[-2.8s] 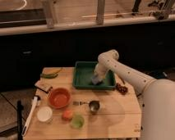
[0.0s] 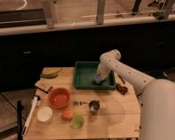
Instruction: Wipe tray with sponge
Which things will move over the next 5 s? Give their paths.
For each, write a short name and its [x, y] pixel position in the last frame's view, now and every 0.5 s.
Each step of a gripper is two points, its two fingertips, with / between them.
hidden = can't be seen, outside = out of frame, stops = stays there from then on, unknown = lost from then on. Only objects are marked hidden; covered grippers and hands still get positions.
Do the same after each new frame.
blue sponge: [99, 79] [99, 80] [99, 80] [96, 80] [94, 81] [96, 80] [96, 79] [95, 80] [97, 81] [97, 80] [94, 80]
robot's right gripper: [100, 77]/[99, 76] [97, 78]/[96, 77] [98, 80]/[97, 79] [99, 77]/[98, 76] [94, 78]/[93, 77] [97, 79]/[97, 78] [97, 76]/[96, 75] [94, 77]/[94, 77] [97, 79]/[96, 78] [98, 77]/[97, 76] [94, 77]/[94, 77]

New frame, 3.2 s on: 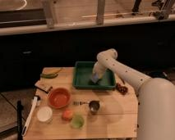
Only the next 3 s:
robot's right gripper: [96, 76]/[95, 75] [95, 79]/[94, 78] [99, 78]/[98, 77] [97, 77]/[96, 76] [94, 78]/[93, 77] stops

